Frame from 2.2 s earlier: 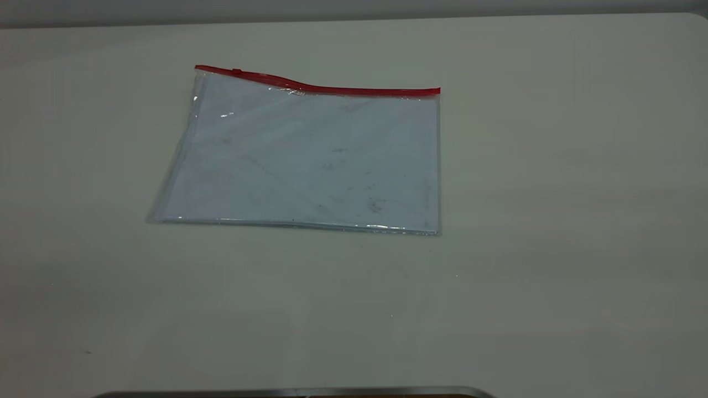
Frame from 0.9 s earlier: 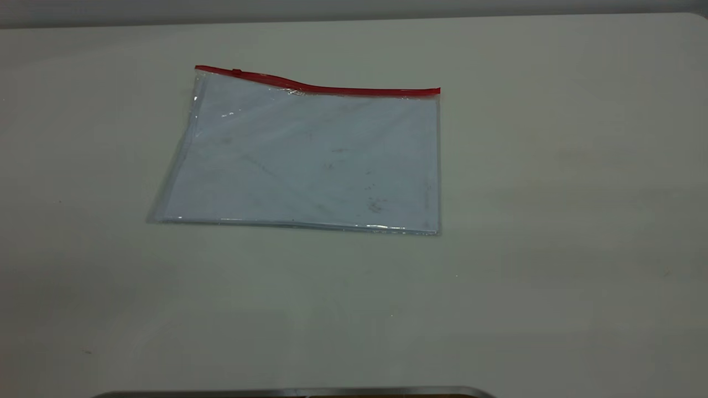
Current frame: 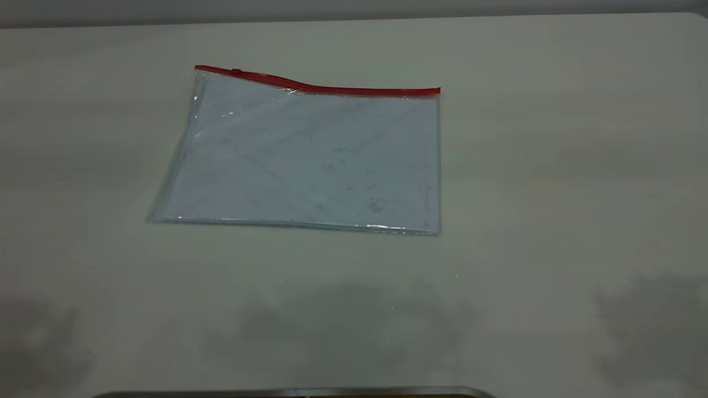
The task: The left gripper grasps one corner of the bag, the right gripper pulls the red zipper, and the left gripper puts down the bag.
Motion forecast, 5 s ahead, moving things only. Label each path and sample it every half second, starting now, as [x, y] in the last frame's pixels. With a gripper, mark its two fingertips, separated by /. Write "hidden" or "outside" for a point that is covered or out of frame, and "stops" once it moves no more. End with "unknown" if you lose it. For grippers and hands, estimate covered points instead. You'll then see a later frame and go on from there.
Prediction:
clear plastic bag with red zipper: [308, 155] [308, 155] [308, 155] [308, 155] [308, 154] [306, 148] [312, 157] [327, 176] [345, 193] [353, 200] [356, 201]
robot's left gripper: outside outside/[28, 17] [86, 58]/[124, 58] [172, 81]/[196, 75] [211, 100]/[229, 91] [222, 76]/[223, 76] [244, 78]/[244, 79] [271, 90]/[271, 91] [295, 96]/[294, 98] stops
robot's right gripper: outside [490, 16]/[525, 8] [401, 50]/[431, 46] [399, 50]/[430, 47] [399, 50]/[431, 47] [372, 3]/[403, 1] [313, 26]/[334, 20] [299, 47]/[318, 40] [303, 69]/[321, 63] [305, 74]/[313, 71] [308, 73]/[309, 73]

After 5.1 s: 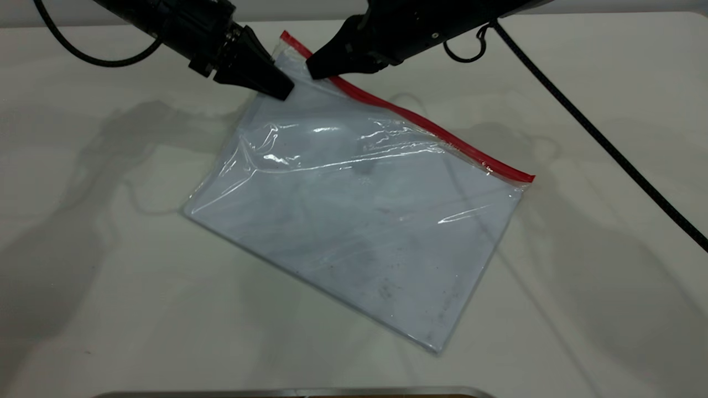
clear plastic bag with red zipper: [356, 201] [333, 157] [315, 141] [300, 121] [297, 116] [298, 116] [296, 114] [320, 149] [349, 182] [358, 193] [358, 199]
robot's left gripper: [296, 90]/[295, 91] [292, 34]/[292, 35] [290, 10]/[290, 11] outside outside outside outside [288, 13]/[288, 14] [337, 56]/[341, 55] outside outside
robot's right gripper: [312, 71]/[313, 71] [327, 39]/[328, 39] [338, 44]/[339, 44] [386, 103]/[387, 102] [434, 145]/[434, 144] [448, 162]/[448, 161] [450, 165]/[451, 163] [411, 57]/[423, 53] outside outside outside

